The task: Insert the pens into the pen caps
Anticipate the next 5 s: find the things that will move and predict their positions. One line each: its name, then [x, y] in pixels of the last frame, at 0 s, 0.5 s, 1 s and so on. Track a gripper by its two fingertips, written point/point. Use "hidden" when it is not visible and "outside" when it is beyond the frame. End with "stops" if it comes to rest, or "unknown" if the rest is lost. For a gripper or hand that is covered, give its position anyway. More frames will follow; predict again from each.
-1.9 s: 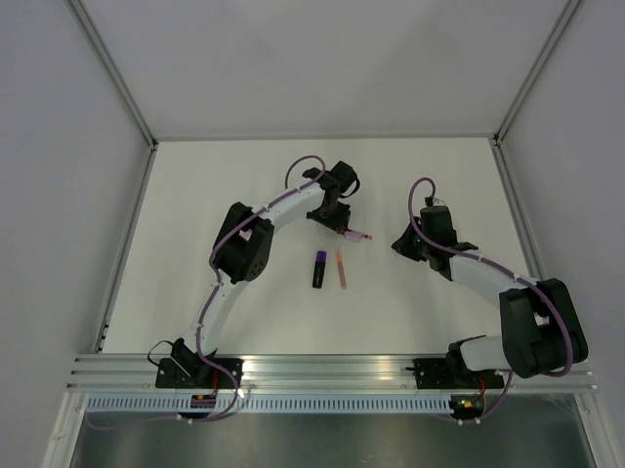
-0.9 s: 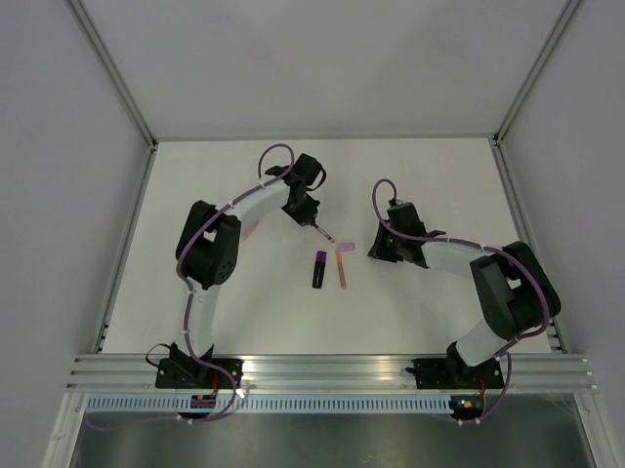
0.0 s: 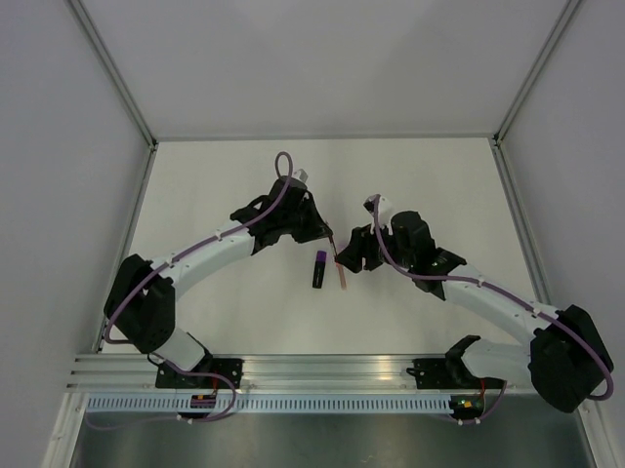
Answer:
thin red pen: [333, 247] [339, 247] [372, 238] [430, 225] [441, 223] [442, 223] [442, 224] [442, 224] [441, 224] [436, 225] [401, 230]
clear pen cap: hidden hidden [368, 254] [368, 254] [368, 254] [368, 254] [368, 254] [368, 254] [368, 254] [363, 257] [354, 253]
robot's left gripper: [329, 233]/[329, 233] [339, 239]/[339, 239] [330, 236]/[354, 233] [368, 241]/[386, 242] [366, 250]/[380, 250] [362, 254]/[371, 254] [362, 252]/[369, 252] [362, 253]/[370, 253] [363, 254]/[369, 254] [365, 255]/[365, 255] [347, 264]/[347, 264]
robot's right gripper: [337, 257]/[350, 251] [339, 260]/[339, 260] [369, 247]/[369, 247] [426, 232]/[426, 232] [432, 229]/[432, 229] [433, 229]/[433, 229] [434, 230]/[434, 230] [433, 230]/[433, 230] [433, 230]/[433, 230] [430, 230]/[430, 230] [392, 234]/[392, 234]

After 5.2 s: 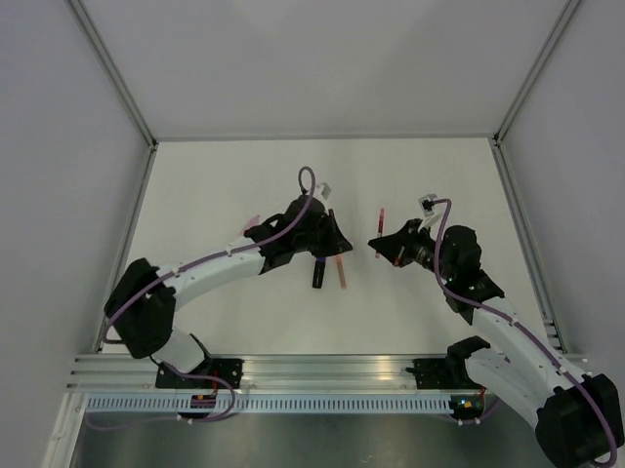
thin red pen: [380, 233] [358, 250] [339, 264] stops
clear pen cap: [351, 248] [336, 234] [325, 222] [328, 223] [330, 226] [330, 226] [329, 225] [331, 225] [333, 230] [334, 233] [333, 235]
robot's left gripper: [349, 246]/[349, 246] [330, 226]/[330, 226] [325, 218]/[325, 218] [328, 219]/[328, 219] [330, 222]/[330, 222] [330, 222]/[330, 222] [330, 222]/[330, 222] [330, 222]/[330, 222] [332, 230]/[332, 230] [337, 237]/[339, 239] [334, 236]/[343, 242]
robot's right gripper: [372, 241]/[372, 241] [343, 260]/[343, 260] [331, 274]/[331, 274] stops

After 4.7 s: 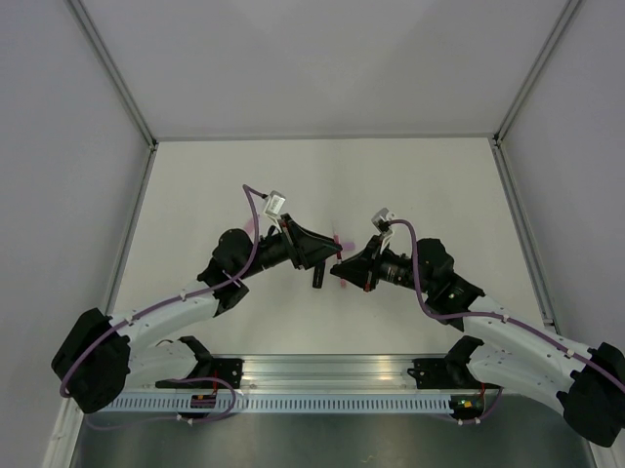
thin red pen: [340, 260] [338, 263] [336, 265] [334, 263] [325, 256] [322, 254] [324, 259] [318, 271] [306, 266] [301, 272] [303, 275]
clear pen cap: [335, 233] [332, 236] [330, 238] hidden hidden hidden hidden [314, 244] [306, 242] [303, 250] [308, 254]
robot's left gripper: [336, 241]/[341, 245] [335, 232]/[344, 238] [340, 231]/[340, 231] [337, 229]/[337, 229] [324, 223]/[324, 223] [321, 222]/[321, 222] [321, 223]/[321, 223] [320, 235]/[320, 235] [309, 243]/[309, 243] [305, 251]/[305, 251] [302, 250]/[309, 250]
robot's right gripper: [332, 268]/[332, 268] [331, 272]/[331, 272] [329, 274]/[329, 274] [328, 269]/[328, 269] [321, 262]/[321, 262] [318, 262]/[318, 262] [318, 262]/[318, 262] [321, 253]/[331, 238] [334, 246]/[347, 233] stops

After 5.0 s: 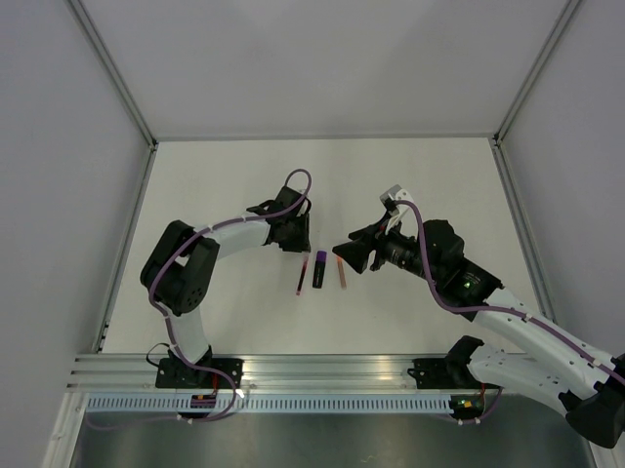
pink highlighter: hidden hidden [249, 229] [249, 229] [252, 230] [269, 242] [312, 254] [330, 254] stops
robot's left gripper: [302, 250]/[309, 250] [288, 224]/[307, 225] [245, 225]/[264, 226] [236, 229]/[254, 231] [253, 233]/[255, 233] [271, 245]/[273, 245] [320, 261]/[322, 261] [329, 258]/[331, 259] [331, 260]/[333, 261] [338, 261]/[346, 269] [345, 275]/[345, 276]
robot's right gripper: [334, 247]/[349, 235] [335, 247]/[349, 235] [336, 248]/[351, 236] [337, 249]/[351, 237] [337, 249]/[351, 237] [333, 245]/[353, 240] [334, 242]/[353, 243] [331, 242]/[346, 243] [330, 246]/[330, 246] [333, 242]/[333, 242] [334, 245]/[335, 244]

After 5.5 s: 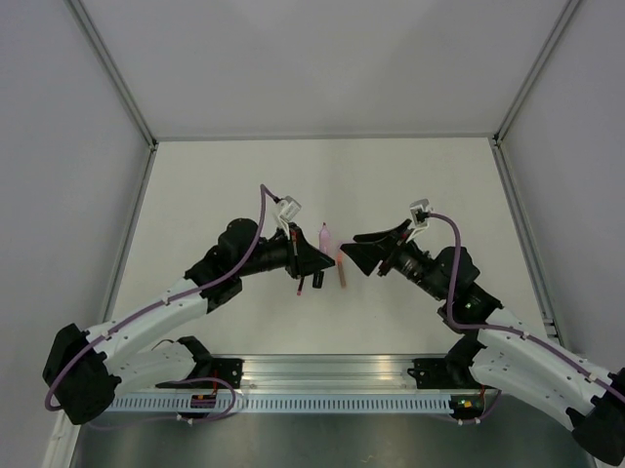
pink highlighter: [325, 244] [281, 244] [279, 243] [289, 248] [290, 249] [289, 249] [288, 249] [288, 249] [294, 252] [305, 255] [306, 255]
lilac highlighter cap: [346, 247] [346, 247] [346, 247] [346, 247] [346, 247] [346, 247] [346, 247] [347, 247] [355, 246] [333, 208] [320, 216]
robot's left gripper: [332, 260]/[333, 260] [287, 251]/[289, 251] [286, 248]/[288, 248] [297, 253]/[298, 254] [298, 254]/[299, 255] [297, 253]/[298, 254] [297, 253]/[298, 254] [297, 253]/[298, 254] [302, 257]/[303, 259] [312, 264]/[313, 265] [315, 265]/[316, 266]
robot's right gripper: [343, 244]/[354, 236] [367, 221]/[383, 234] [351, 234]/[365, 251] [345, 239]/[357, 255] [343, 239]/[350, 251] [349, 242]/[357, 253] [347, 242]/[353, 253] [348, 245]/[352, 249] [354, 242]/[359, 244] [332, 203]/[337, 203] [299, 227]/[305, 225]

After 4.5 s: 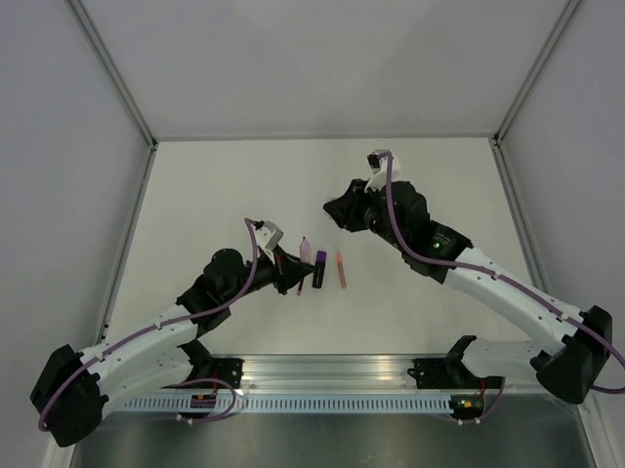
pink highlighter: [305, 255] [306, 255] [306, 255] [306, 256] [305, 258] [305, 259] [309, 272] [310, 277] [311, 280] [311, 291] [310, 292]
lilac highlighter cap: [331, 208] [319, 217] [307, 227] [306, 232] [305, 237] [304, 242] [308, 255] [309, 260] [310, 263] [312, 274] [311, 275]
robot's left gripper: [313, 264]/[314, 265] [315, 265]/[315, 266] [314, 264]/[315, 265] [314, 264]/[315, 265] [312, 270]/[313, 271] [313, 266]/[314, 268] [319, 278]/[319, 279] [320, 286]/[320, 288] [320, 290]/[320, 292] [319, 302]/[319, 304] [318, 301]/[318, 302]
robot's right gripper: [329, 204]/[334, 203] [299, 227]/[305, 225] [302, 226]/[308, 223] [302, 232]/[308, 230] [302, 243]/[308, 240] [301, 253]/[321, 243] [300, 262]/[321, 245] [295, 254]/[312, 234] [295, 253]/[297, 250] [302, 264]/[302, 264] [304, 291]/[304, 291]

